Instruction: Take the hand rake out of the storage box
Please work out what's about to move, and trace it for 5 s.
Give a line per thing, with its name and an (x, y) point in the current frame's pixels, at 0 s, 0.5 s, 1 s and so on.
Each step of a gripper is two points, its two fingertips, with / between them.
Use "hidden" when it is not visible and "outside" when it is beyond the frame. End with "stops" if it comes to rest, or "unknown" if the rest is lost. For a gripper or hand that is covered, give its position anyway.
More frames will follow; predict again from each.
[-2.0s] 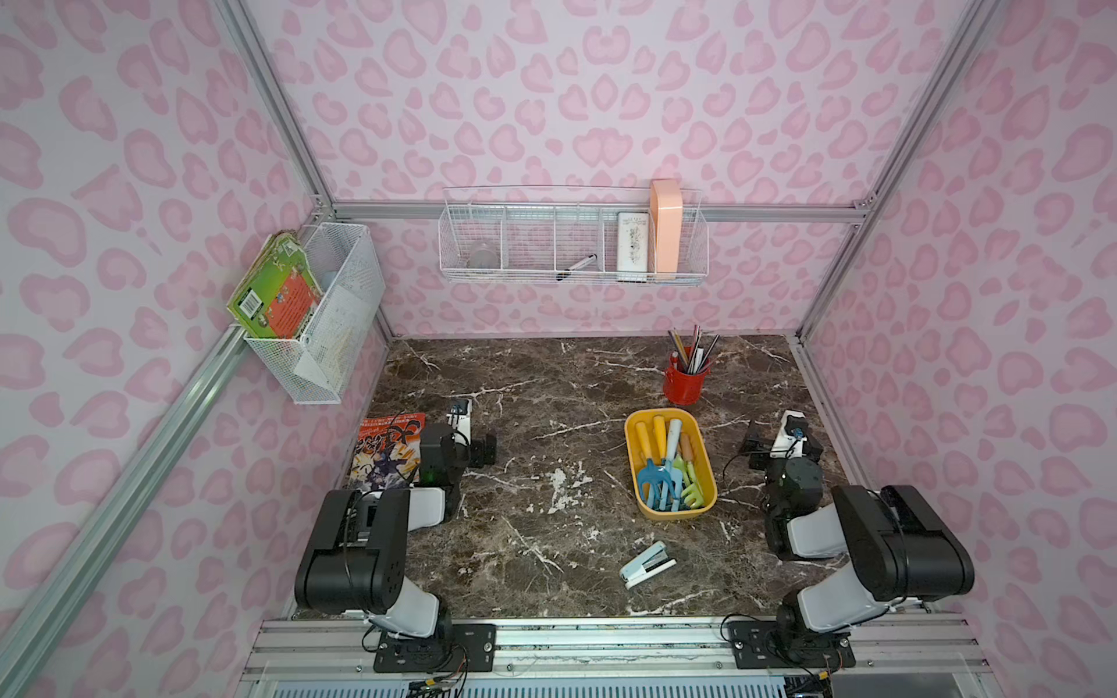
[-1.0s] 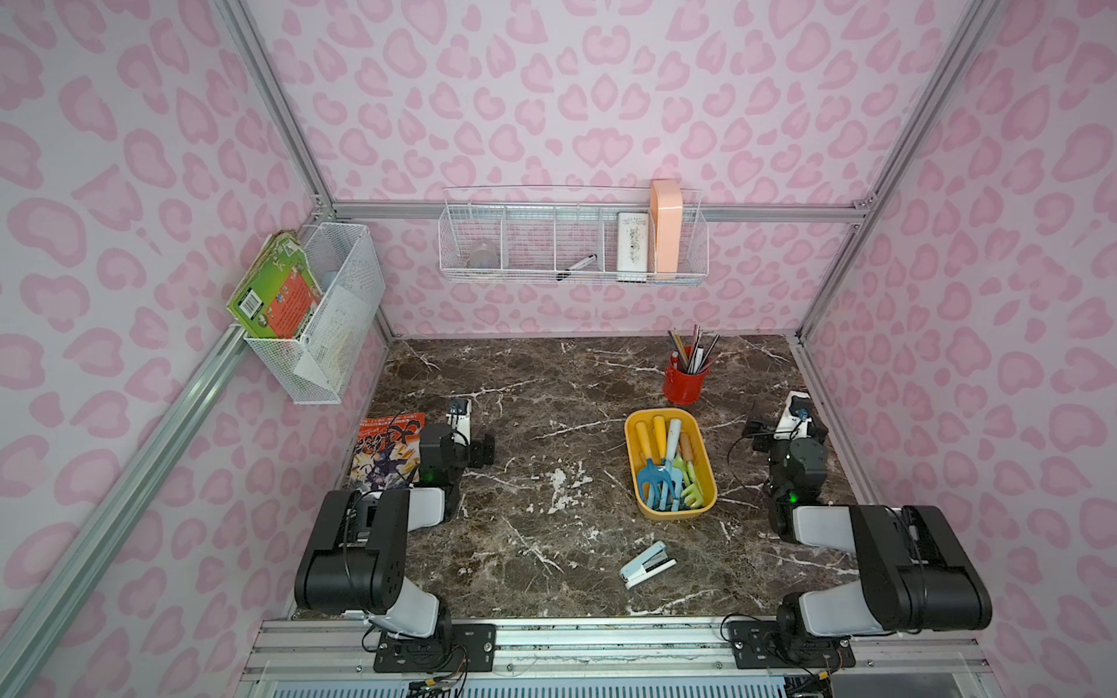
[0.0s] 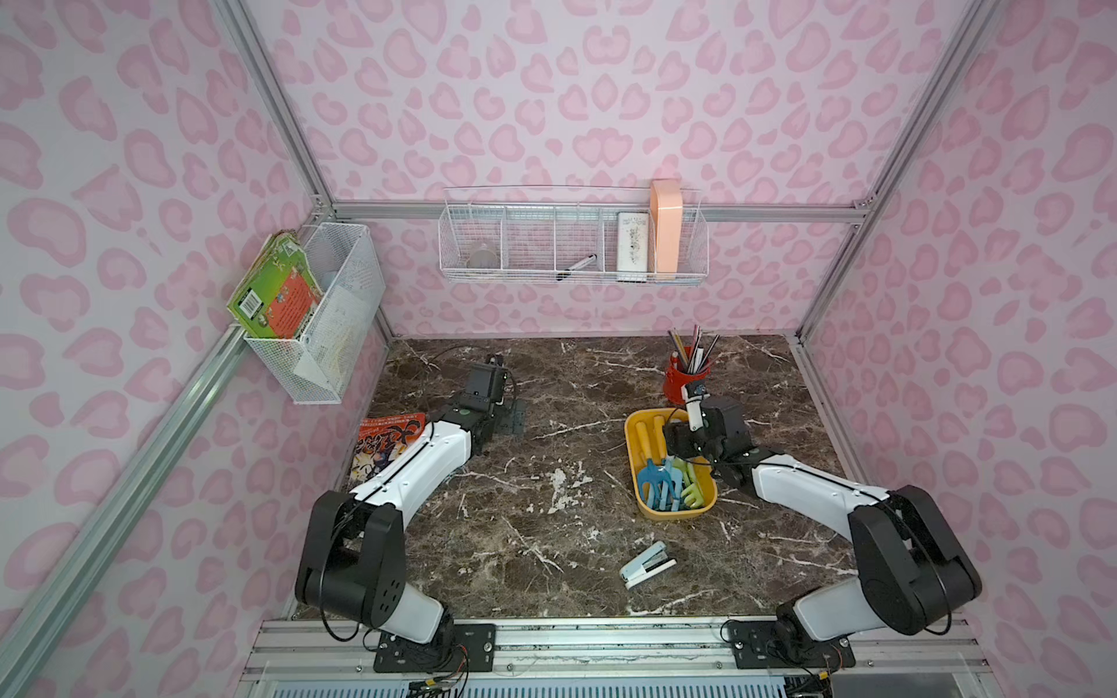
blue hand rake with yellow handle: (649, 461) (649, 461) (649, 461) (651, 462) (653, 461) (654, 441) (640, 433) (627, 431) (620, 431) (605, 429) (542, 444)
robot's left gripper: (474, 407)/(515, 411) (485, 432)/(526, 436) (484, 433)/(525, 436) (483, 432)/(524, 435) (483, 432)/(524, 434) (527, 433)/(563, 434) (597, 448)/(619, 448) (612, 447)/(622, 446) (617, 449)/(619, 448) (602, 445)/(603, 445) (536, 455)/(537, 455)
robot's right gripper: (665, 428)/(699, 421) (639, 437)/(662, 431) (637, 445)/(653, 442) (632, 453)/(647, 450) (640, 454)/(647, 453) (644, 428)/(651, 427) (632, 416)/(639, 416) (618, 417)/(625, 418) (611, 416)/(617, 417) (605, 420)/(626, 420) (623, 428)/(646, 426)

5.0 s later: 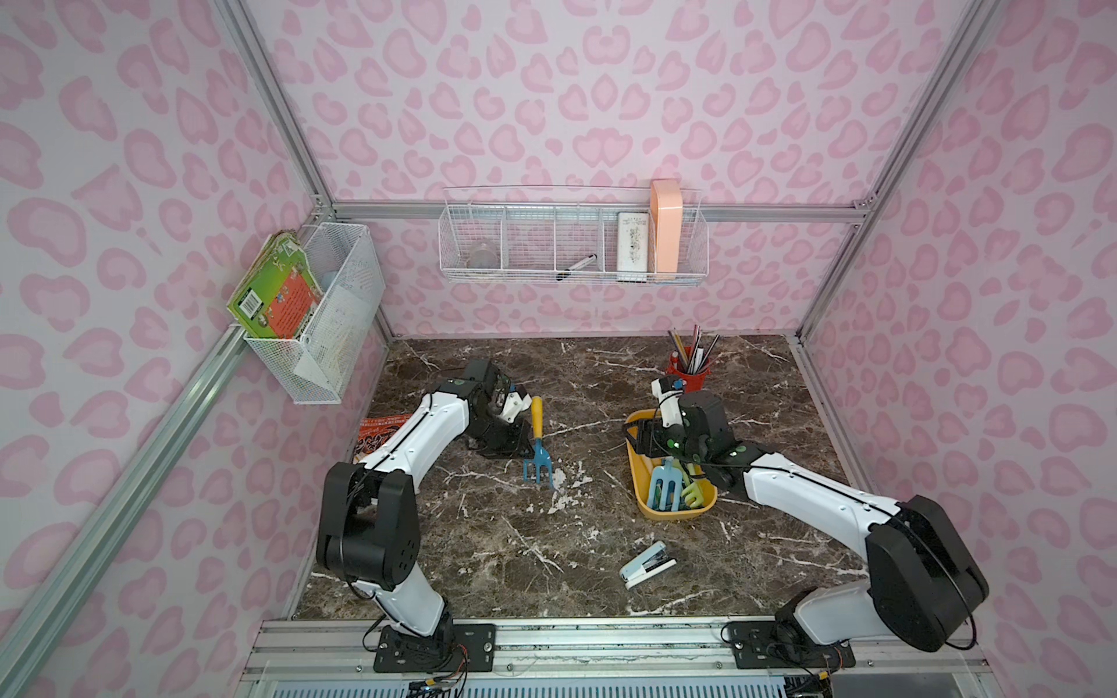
blue hand rake with yellow handle: (538, 445) (513, 471) (506, 471) stops
light blue hand fork: (668, 466) (668, 466) (668, 466) (668, 466) (668, 466) (668, 466) (668, 466) (668, 466) (660, 466) (665, 460) (655, 447)
robot's left gripper: (533, 456)/(534, 456) (509, 479)/(510, 479) (498, 478)/(499, 478) (495, 474)/(500, 473) (482, 470)/(493, 470) (504, 454)/(520, 456) (537, 466)/(552, 468) (545, 459)/(560, 462) (555, 455)/(570, 458) (585, 456)/(599, 460) (614, 453)/(627, 457)
robot's right gripper: (622, 429)/(645, 427) (609, 439)/(632, 435) (606, 446)/(628, 442) (605, 445)/(627, 441) (609, 445)/(633, 442) (667, 446)/(689, 446) (672, 461)/(687, 460) (667, 469)/(676, 468) (663, 466)/(664, 466) (667, 456)/(668, 456) (661, 440)/(661, 439)

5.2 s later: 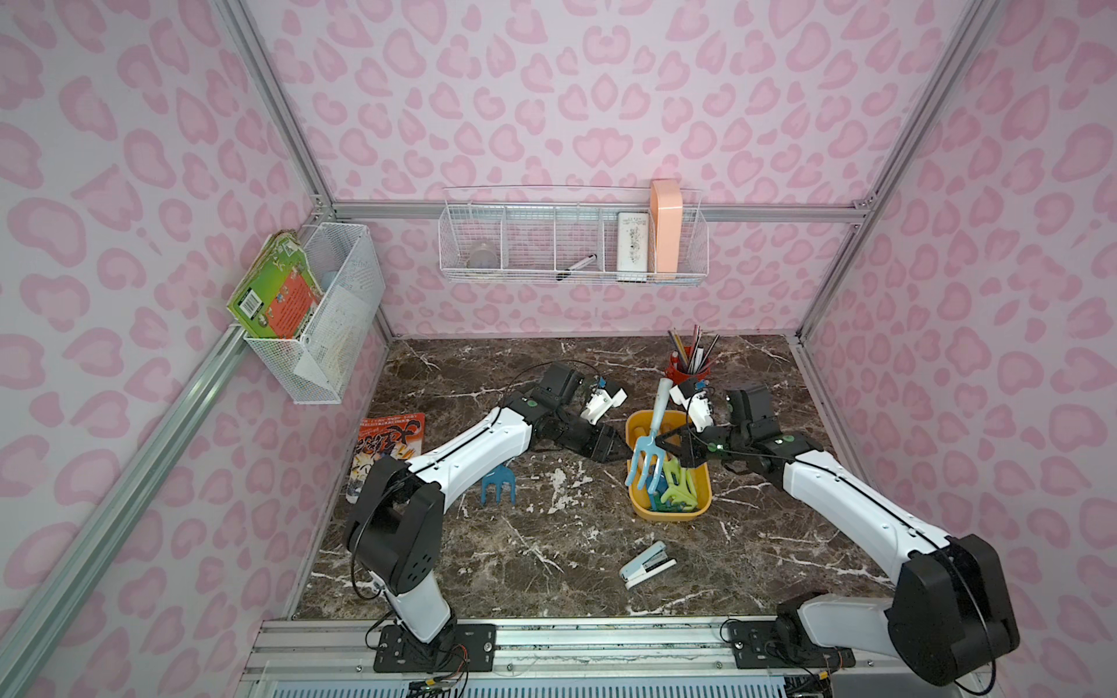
light blue hand fork: (651, 441) (638, 448) (618, 453) (581, 455) (542, 460) (537, 460) stops
robot's left gripper: (620, 452)/(632, 456) (627, 454)/(634, 456) (623, 460)/(624, 460) (564, 457)/(564, 458) (536, 460)/(536, 460) (534, 463)/(534, 463) (522, 464)/(528, 465) (522, 447)/(533, 448) (531, 455)/(543, 456) (536, 444)/(548, 446) (538, 431)/(550, 433)
robot's right gripper: (656, 442)/(656, 442) (639, 451)/(639, 451) (633, 454)/(637, 451) (649, 448)/(660, 443) (640, 458)/(653, 453) (637, 459)/(651, 454) (655, 461)/(673, 459) (655, 475)/(676, 471) (663, 485)/(682, 483) (670, 485)/(678, 485) (685, 481)/(686, 481)

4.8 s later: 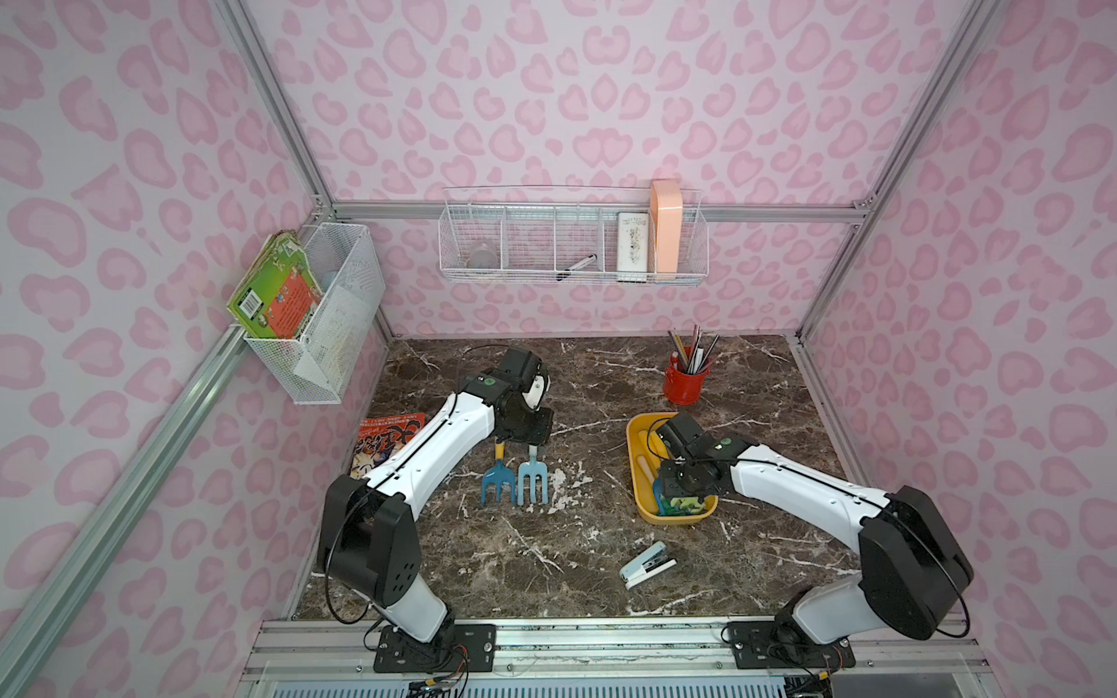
lime green rake with wooden handle: (688, 478) (691, 478) (694, 477) (700, 471) (696, 441) (657, 429) (634, 420) (618, 407) (606, 396) (606, 415) (608, 473)
robot's left gripper: (537, 436)/(549, 437) (539, 429)/(551, 430) (544, 424)/(556, 425) (547, 423)/(559, 424) (571, 427)/(583, 428) (594, 438)/(608, 436) (608, 445)/(618, 441) (605, 437)/(614, 432) (602, 421)/(606, 415) stops
robot's right gripper: (677, 483)/(678, 483) (700, 480)/(701, 480) (702, 486)/(705, 486) (703, 482)/(704, 482) (696, 449)/(697, 449) (665, 442)/(665, 442) (647, 435)/(648, 435) (633, 424)/(633, 424) (623, 414)/(624, 414) stops

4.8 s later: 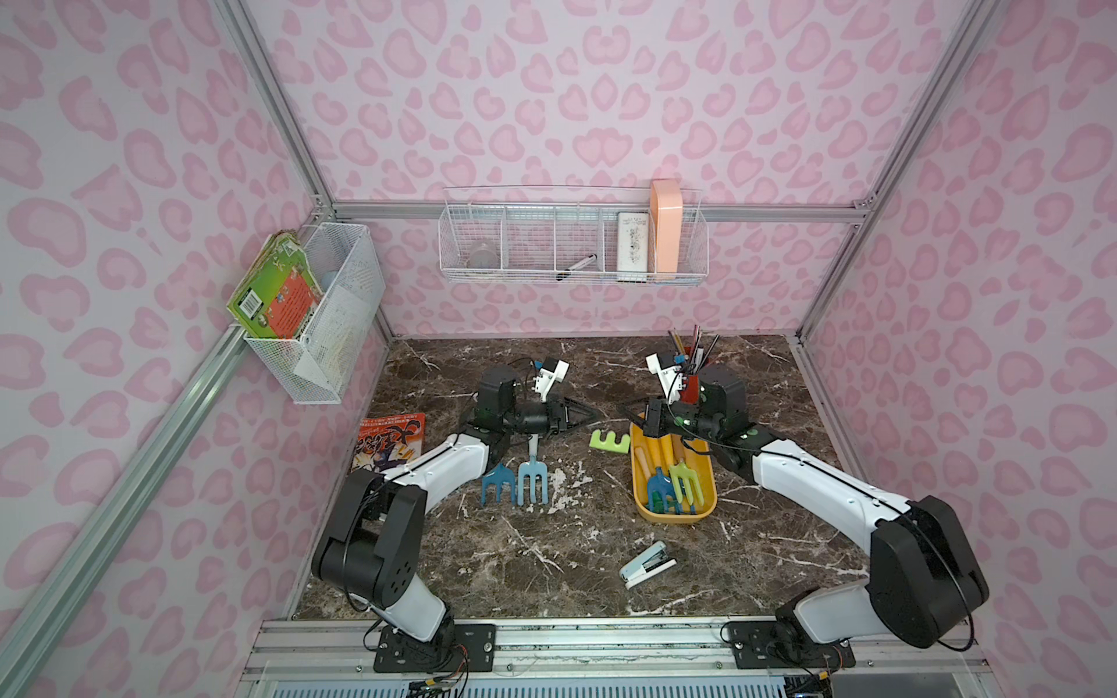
lime green rake with wooden handle: (611, 447) (603, 512) (602, 517) (602, 517) (599, 515) (592, 493) (577, 463) stops
robot's left gripper: (598, 418)/(600, 416) (591, 432)/(598, 429) (583, 508)/(600, 513) (592, 512)/(609, 518) (597, 517)/(606, 520) (592, 495)/(597, 496) (574, 461)/(579, 462) (566, 467)/(571, 468) (565, 458)/(581, 458) (558, 445)/(575, 446) (551, 446)/(568, 446)
robot's right gripper: (617, 408)/(617, 407) (619, 424)/(620, 424) (656, 433)/(666, 435) (663, 436)/(674, 438) (668, 433)/(679, 436) (668, 434)/(679, 436) (659, 440)/(670, 441) (651, 445)/(662, 446) (659, 457)/(672, 457) (644, 449)/(655, 449) (638, 461)/(648, 460)

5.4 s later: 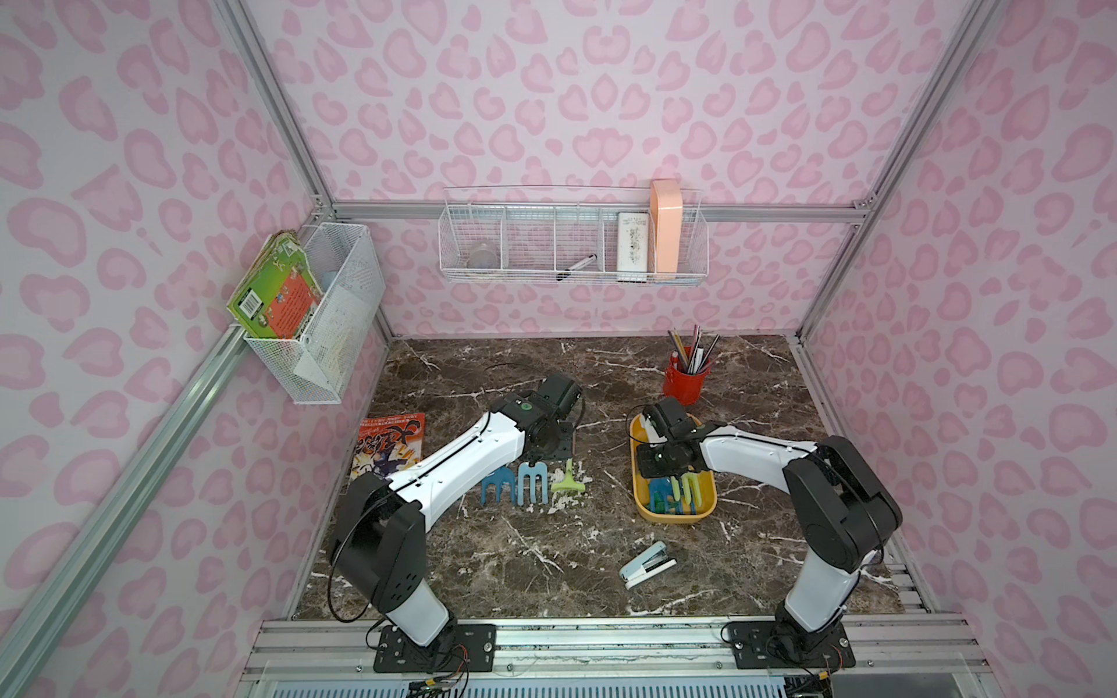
dark green rake with wooden handle: (653, 482) (698, 487) (736, 476) (713, 454) (675, 454) (638, 455) (606, 456) stops
yellow storage box: (672, 468) (714, 474) (756, 475) (748, 469) stops
lime green fork with yellow handle: (684, 471) (724, 479) (765, 481) (757, 473) stops
blue fork with yellow handle: (661, 473) (707, 479) (747, 477) (738, 467) stops
robot's left gripper: (544, 448)/(561, 448) (540, 448)/(557, 447) (538, 450)/(555, 450) (532, 448)/(549, 447) (521, 448)/(538, 447) (511, 451)/(528, 449) stops
robot's right gripper: (641, 467)/(647, 467) (691, 474)/(696, 474) (735, 454)/(740, 455) (712, 424)/(718, 424) (672, 426)/(678, 426) (628, 433)/(633, 433) (597, 433)/(603, 433) (596, 443)/(601, 443) (602, 442)/(610, 443) (596, 433)/(609, 435) (707, 432)/(723, 440)

